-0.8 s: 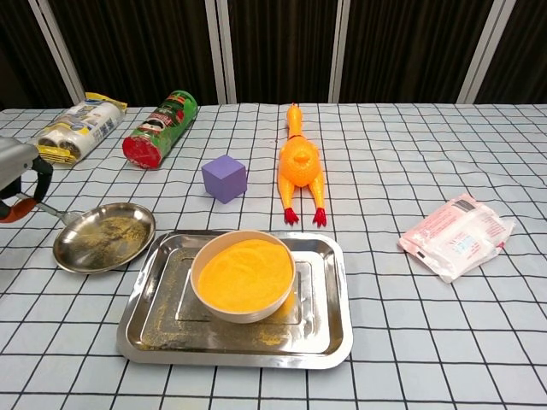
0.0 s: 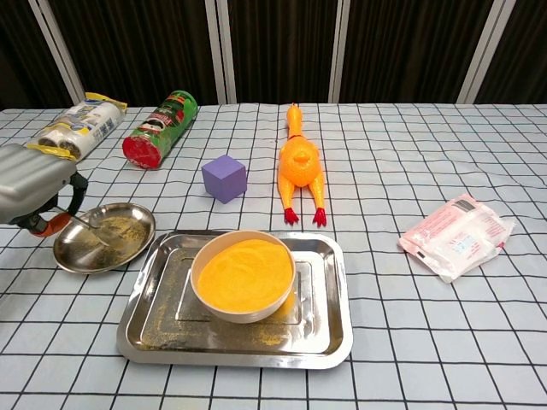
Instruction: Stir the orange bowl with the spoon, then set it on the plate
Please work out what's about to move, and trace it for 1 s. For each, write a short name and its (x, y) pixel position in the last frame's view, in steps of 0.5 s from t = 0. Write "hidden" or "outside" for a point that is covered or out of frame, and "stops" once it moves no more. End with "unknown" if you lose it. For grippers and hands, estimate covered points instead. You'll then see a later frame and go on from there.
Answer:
clear plastic spoon: (85, 225) (68, 242) (68, 242)
robot's left hand: (57, 210) (29, 207) (9, 148)

